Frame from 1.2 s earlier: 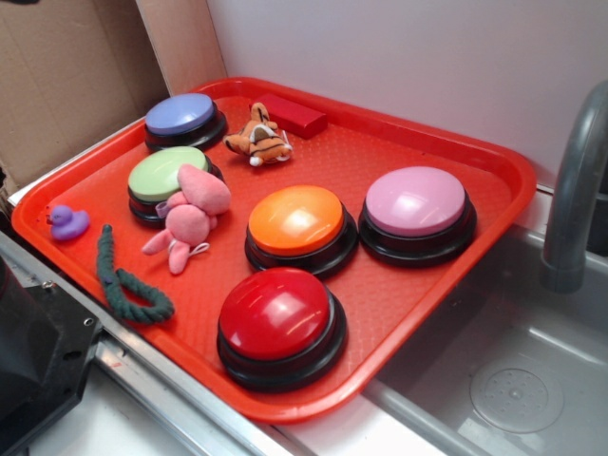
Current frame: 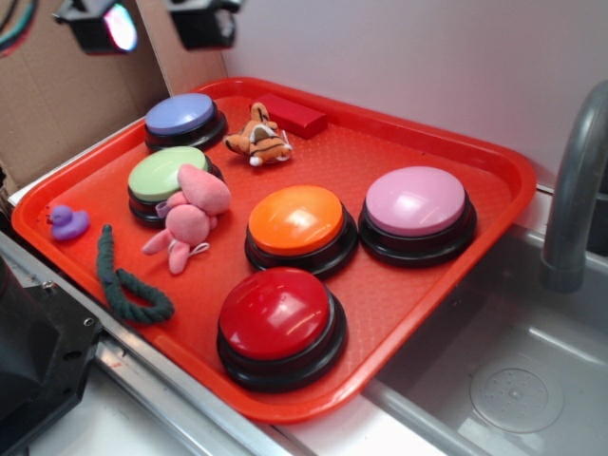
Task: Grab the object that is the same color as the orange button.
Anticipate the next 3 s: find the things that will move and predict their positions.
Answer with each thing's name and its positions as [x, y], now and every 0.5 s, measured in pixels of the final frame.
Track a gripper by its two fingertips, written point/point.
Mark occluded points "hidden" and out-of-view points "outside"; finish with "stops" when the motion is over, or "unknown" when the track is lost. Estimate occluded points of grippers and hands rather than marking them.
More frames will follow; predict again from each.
robot's right gripper: [130, 58]/[208, 52] [199, 106]/[274, 98] [222, 130]/[291, 117] [232, 150]/[296, 135] [237, 157]/[299, 144] [248, 157]/[294, 147] [250, 135]/[291, 130]

